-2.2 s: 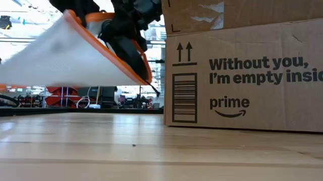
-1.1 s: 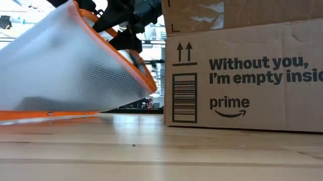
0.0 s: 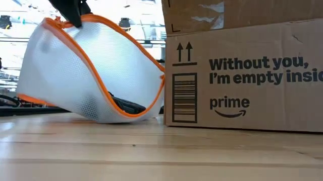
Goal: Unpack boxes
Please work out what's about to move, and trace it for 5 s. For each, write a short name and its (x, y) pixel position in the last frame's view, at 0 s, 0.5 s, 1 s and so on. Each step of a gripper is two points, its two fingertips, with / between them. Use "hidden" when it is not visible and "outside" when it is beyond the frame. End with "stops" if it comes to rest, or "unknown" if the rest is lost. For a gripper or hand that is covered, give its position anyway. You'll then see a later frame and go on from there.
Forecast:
white mesh pouch with orange zipper: (90, 72) (92, 73) (93, 72) (94, 71) (94, 77) (93, 80) stops
Amazon Prime cardboard box: (247, 66) (245, 66) (237, 66) (235, 66) (250, 66) (258, 63) (258, 60) (260, 57) (262, 65) (261, 65) (257, 64)
black headphones with cable: (112, 104) (113, 105) (114, 106) (114, 107) (119, 107) stops
left gripper: (79, 28)/(81, 25) (82, 29)/(84, 27) (83, 30)/(86, 28) (85, 29)/(87, 27) (82, 35)/(84, 32) (78, 38)/(81, 36) (75, 40)/(78, 38) stops

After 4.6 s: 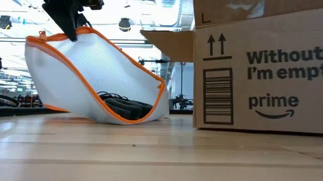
white mesh pouch with orange zipper: (91, 80) (91, 80) (91, 80) (92, 80) (98, 81) (96, 83) (84, 74) (72, 69) (75, 74) (70, 77) (71, 78)
Amazon Prime cardboard box: (260, 65) (256, 64) (250, 63) (253, 65) stops
black headphones with cable: (121, 108) (121, 108) (121, 108) (121, 108) (121, 108) (118, 108) (114, 107) (105, 106) (106, 108) (107, 110) (110, 110)
grey plastic packet: hidden hidden hidden hidden hidden (94, 14) (109, 53) (95, 75) (92, 93) (88, 94) (88, 95)
left gripper: (73, 41)/(76, 39) (75, 41)/(78, 38) (75, 41)/(78, 38) (75, 42)/(77, 39) (82, 41)/(84, 39) (78, 41)/(81, 39) (73, 30)/(75, 28) (80, 16)/(83, 13) (68, 27)/(71, 25) (56, 36)/(59, 34) (56, 40)/(59, 38)
right gripper: outside outside outside outside outside outside (97, 36)/(107, 43) (74, 48)/(91, 62) (107, 0)/(111, 3) outside outside

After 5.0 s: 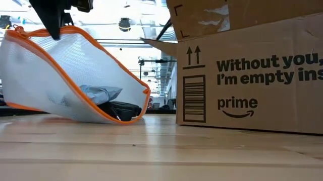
white mesh pouch with orange zipper: (71, 78) (72, 79) (72, 79) (73, 79) (74, 80) (75, 79) (75, 75) (75, 70) (75, 71) (76, 75) (82, 76)
Amazon Prime cardboard box: (252, 65) (251, 65) (247, 65) (246, 65) (244, 65) stops
grey plastic packet: (88, 95) (88, 95) (88, 95) (88, 95) (88, 96) (88, 96) (92, 93) (95, 91) (99, 93) stops
small white packet: hidden hidden hidden hidden hidden hidden hidden (89, 43) (82, 63) (71, 86) (82, 86)
left gripper: (56, 40)/(59, 38) (59, 42)/(63, 39) (59, 42)/(62, 39) (59, 43)/(62, 40) (59, 44)/(62, 41) (61, 43)/(64, 40) (68, 33)/(71, 30) (75, 23)/(78, 20) (79, 24)/(82, 22) (72, 28)/(75, 25) (75, 29)/(78, 27)
right gripper: outside outside outside outside outside outside outside (98, 36)/(103, 41) (96, 33)/(106, 46) (91, 24)/(108, 47) outside

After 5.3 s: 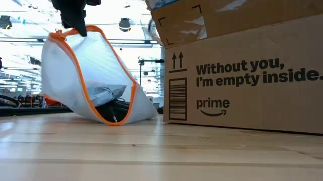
white mesh pouch with orange zipper: (91, 80) (96, 82) (97, 82) (95, 81) (94, 81) (93, 82) (93, 82) (92, 82) (92, 82) (88, 84) (87, 84)
black headphones with cable: (111, 109) (111, 109) (111, 109) (112, 109) (112, 109) (112, 109) (112, 109) (111, 109) (110, 109) (105, 109) (104, 109)
grey plastic packet: (101, 94) (102, 95) (103, 95) (103, 95) (102, 95) (101, 95) (101, 96) (100, 96) (99, 96) (95, 96) (94, 97)
small white packet: (92, 88) (94, 89) (94, 89) (93, 88) (93, 89) (92, 89) (92, 90) (91, 90) (90, 90) (85, 91) (84, 91)
left gripper: (84, 37)/(86, 34) (88, 39)/(90, 37) (88, 39)/(90, 37) (84, 37)/(87, 35) (82, 39)/(84, 36) (80, 40)/(82, 37) (78, 40)/(80, 38) (77, 41)/(79, 38) (76, 41)/(78, 39) (70, 43)/(73, 40) (69, 43)/(71, 41)

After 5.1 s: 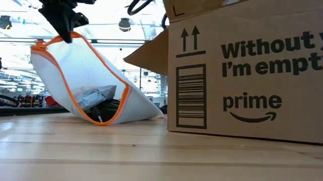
Amazon Prime cardboard box: (246, 68) (249, 68) (250, 68) (249, 68) (244, 68) (239, 67) (239, 67) (238, 62) (232, 66) (225, 69) (211, 71)

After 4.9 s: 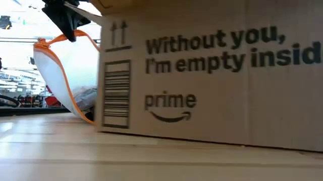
white mesh pouch with orange zipper: (89, 82) (90, 82) (90, 82) (89, 82) (88, 82) (68, 95) (68, 95) (68, 95) (68, 95) (66, 99) (66, 102)
Amazon Prime cardboard box: (213, 70) (205, 75) (206, 75) (207, 74) (208, 74) (208, 74) (208, 74) (208, 74) (208, 74) (209, 74) (210, 77)
black headphones with cable: (104, 109) hidden hidden hidden (102, 109) (92, 111) stops
grey plastic packet: (94, 97) hidden hidden hidden (89, 97) (72, 107) stops
small white packet: (84, 91) hidden hidden hidden (81, 92) (58, 110) stops
left gripper: (73, 42)/(76, 40) (74, 42)/(77, 40) (73, 40)/(77, 37) (73, 39)/(77, 35) (72, 37)/(77, 33) outside outside outside outside outside outside

